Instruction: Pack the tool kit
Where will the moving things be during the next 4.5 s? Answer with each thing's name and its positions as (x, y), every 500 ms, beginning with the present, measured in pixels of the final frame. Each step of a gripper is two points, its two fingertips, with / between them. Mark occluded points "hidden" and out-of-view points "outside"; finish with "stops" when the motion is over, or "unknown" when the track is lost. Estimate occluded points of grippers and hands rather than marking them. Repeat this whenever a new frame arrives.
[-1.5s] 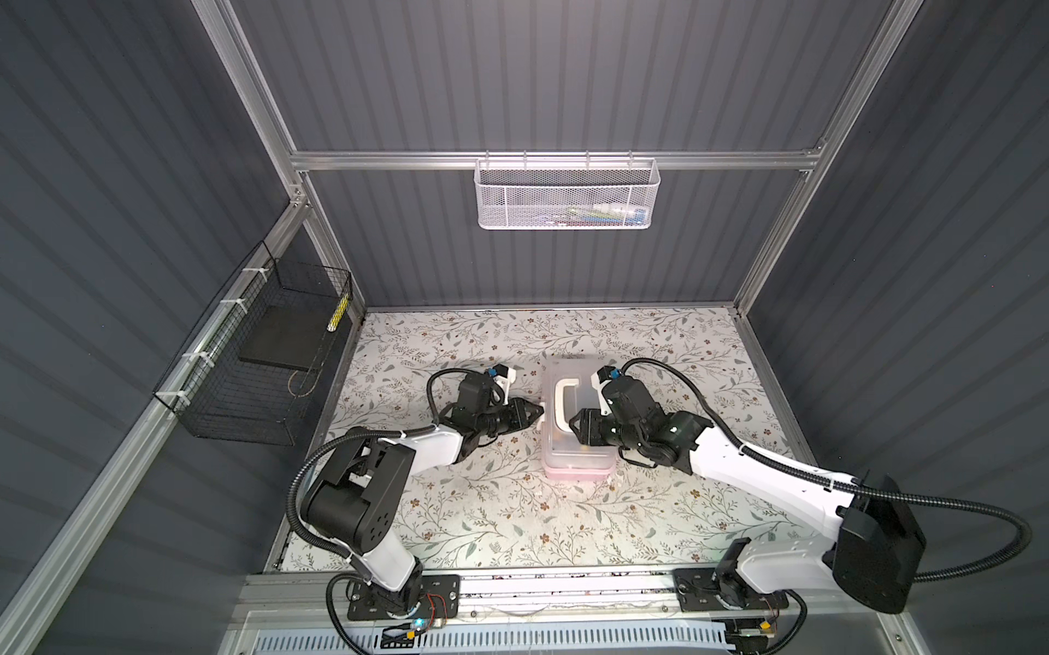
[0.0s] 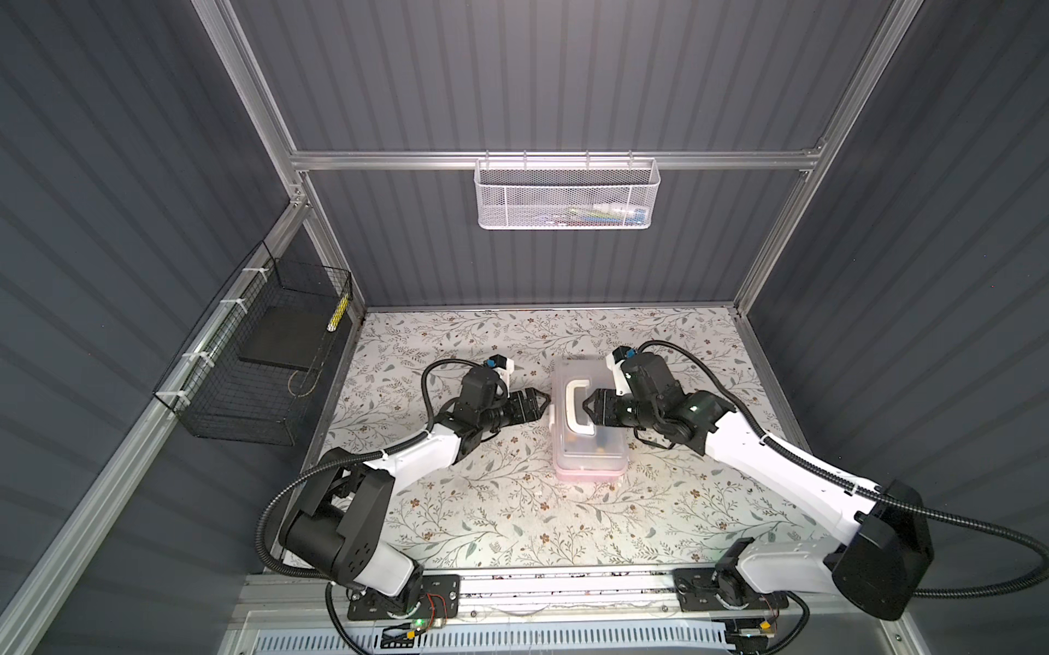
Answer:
robot's left gripper: (524, 405)/(549, 399) (511, 419)/(538, 413) (523, 417)/(549, 412) (511, 416)/(541, 412) (498, 408)/(533, 404) (434, 400)/(477, 400) (396, 416)/(435, 410) (399, 402)/(438, 396) stops
robot's right gripper: (583, 405)/(602, 406) (628, 402)/(648, 407) (624, 415)/(642, 420) (629, 406)/(647, 412) (641, 421)/(660, 427) (650, 412)/(684, 417) (641, 385)/(680, 385) (694, 382)/(739, 389) (688, 390)/(729, 397) (687, 387)/(728, 394)

